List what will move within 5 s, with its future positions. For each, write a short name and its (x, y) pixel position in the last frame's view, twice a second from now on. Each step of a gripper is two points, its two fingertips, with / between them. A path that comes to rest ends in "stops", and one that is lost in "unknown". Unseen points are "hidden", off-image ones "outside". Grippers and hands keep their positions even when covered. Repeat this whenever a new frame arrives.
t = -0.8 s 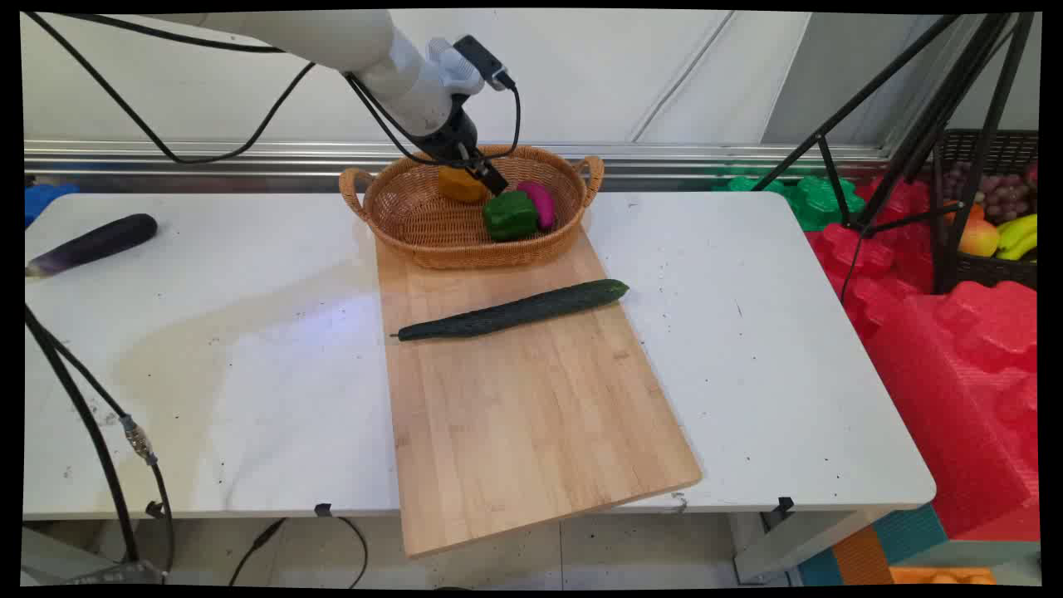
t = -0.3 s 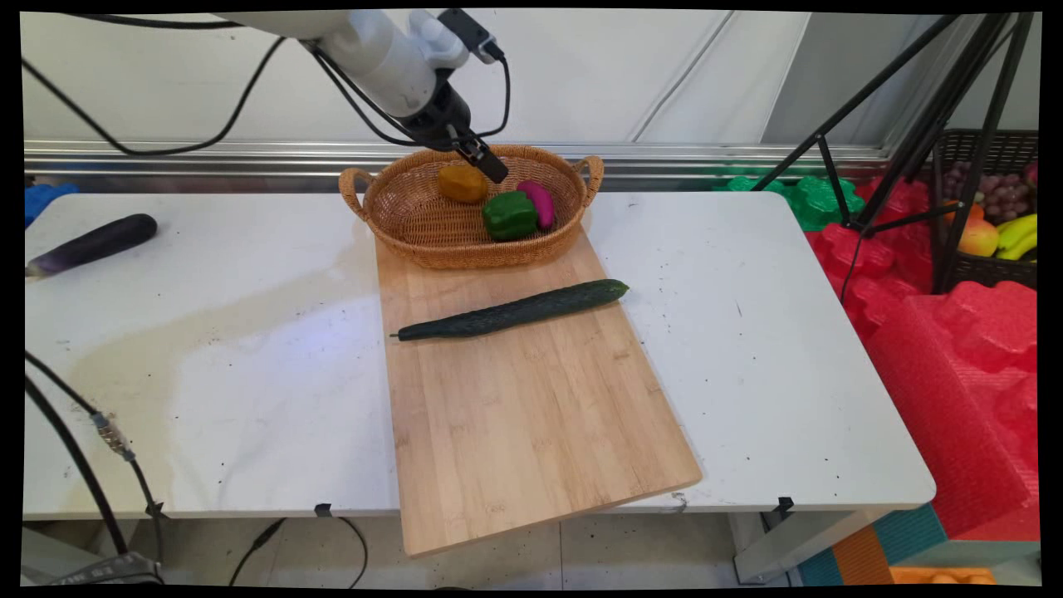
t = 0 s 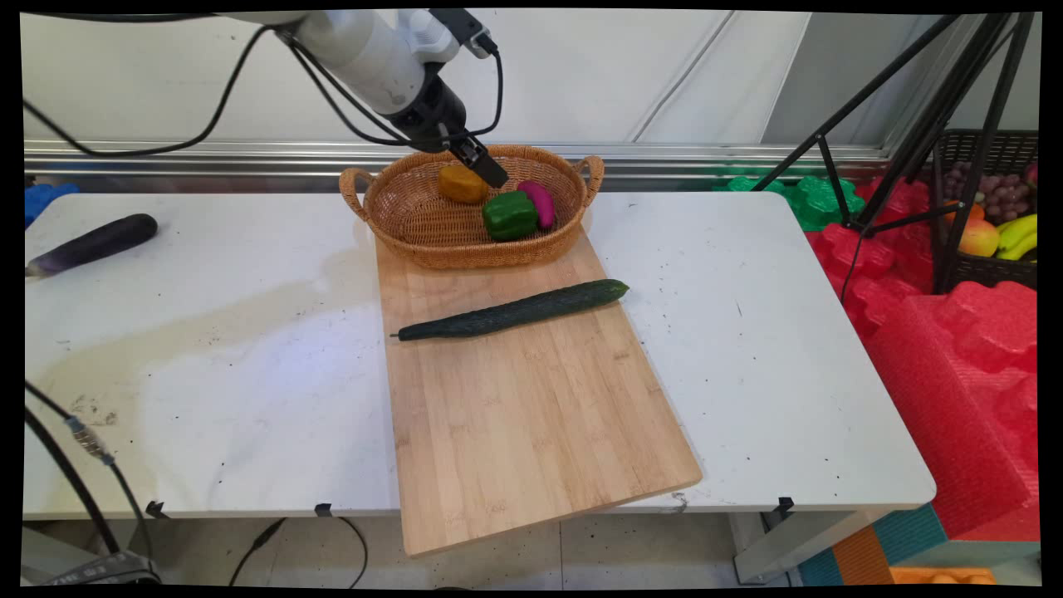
black robot gripper: (502, 181)/(492, 164) (513, 218)/(503, 197) (539, 275)/(526, 247) (553, 317)/(538, 287) (562, 337)/(546, 305) (562, 336)/(546, 303) (559, 331)/(544, 297) (556, 325)/(540, 290) (555, 322)/(538, 286) (548, 326)/(533, 290) (536, 324)/(527, 297)

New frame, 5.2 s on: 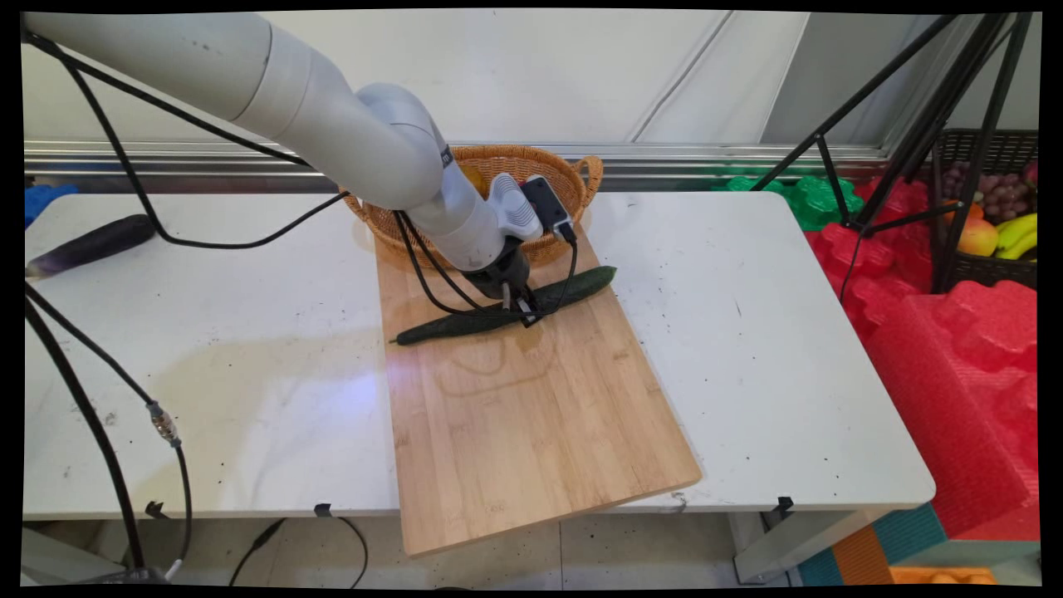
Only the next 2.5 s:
dark green cucumber: (507, 309) (505, 302) (508, 251) (495, 196) (478, 173) (477, 174)
black robot gripper: (531, 321)/(525, 299) (530, 310)/(524, 289) (536, 256)/(528, 236) (523, 194)/(515, 176) (504, 170)/(496, 154) (502, 173)/(495, 156)

